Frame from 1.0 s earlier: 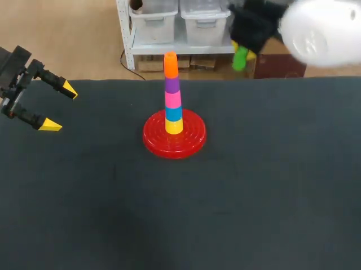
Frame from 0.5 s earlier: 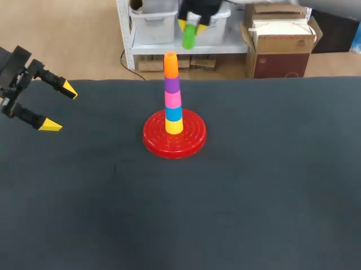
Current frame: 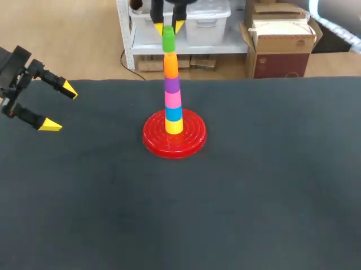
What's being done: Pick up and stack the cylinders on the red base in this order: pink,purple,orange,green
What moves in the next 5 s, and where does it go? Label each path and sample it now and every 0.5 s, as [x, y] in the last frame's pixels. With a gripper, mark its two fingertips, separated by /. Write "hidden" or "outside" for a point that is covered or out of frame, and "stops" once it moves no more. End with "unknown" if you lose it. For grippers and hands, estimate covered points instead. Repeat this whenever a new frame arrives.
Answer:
green cylinder: [169, 39] [171, 44] [172, 47] [171, 47] [172, 44] [171, 42] stops
robot's right gripper: [170, 24]/[159, 25] [170, 28]/[159, 30] [172, 33]/[161, 34] [173, 35]/[162, 36] [174, 31]/[163, 31] stops

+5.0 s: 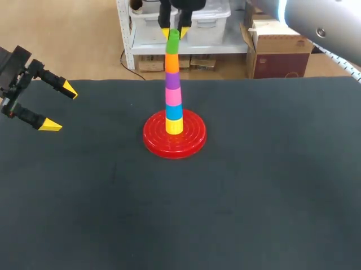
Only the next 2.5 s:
robot's right gripper: [175, 29]/[165, 30] [173, 26]/[163, 29] [173, 30]/[163, 32] [176, 35]/[165, 37] stops

